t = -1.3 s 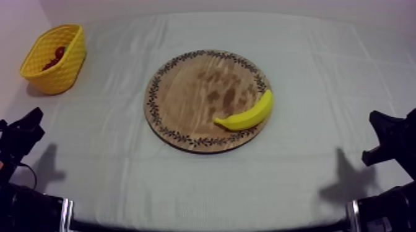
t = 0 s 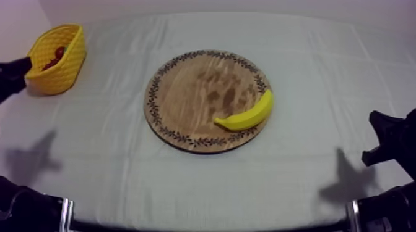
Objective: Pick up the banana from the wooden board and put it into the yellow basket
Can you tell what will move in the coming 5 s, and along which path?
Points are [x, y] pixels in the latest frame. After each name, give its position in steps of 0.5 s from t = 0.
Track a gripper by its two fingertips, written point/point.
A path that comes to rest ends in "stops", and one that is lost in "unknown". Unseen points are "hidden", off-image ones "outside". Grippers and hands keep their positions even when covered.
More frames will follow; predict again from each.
yellow banana: [249, 117] [249, 117] [249, 117] [249, 117] [249, 117] [249, 117] [249, 117] [249, 117] [251, 120] [240, 89] [190, 46]
robot's left gripper: [29, 66]/[29, 66] [65, 6]/[65, 6] outside [206, 35]/[215, 41] [205, 46]/[238, 70] [218, 71]/[246, 96] [226, 89]/[250, 116] [236, 93]/[258, 120] [240, 104]/[253, 120] [244, 97]/[254, 108] [189, 27]/[203, 34]

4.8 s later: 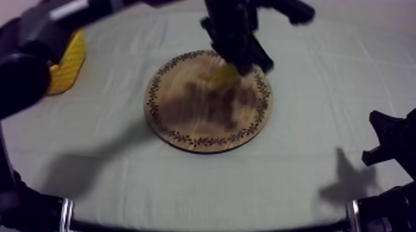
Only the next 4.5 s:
yellow banana: [233, 70] [127, 9] [49, 28] [52, 49] [53, 66] stops
robot's left gripper: [225, 57]/[237, 66] [120, 4]/[133, 7] [44, 23]/[55, 22] [22, 26]/[38, 23] [11, 25]/[35, 20] [7, 13]/[10, 12] outside [20, 96]/[20, 96] [37, 118]/[37, 118] [34, 113]/[34, 113]

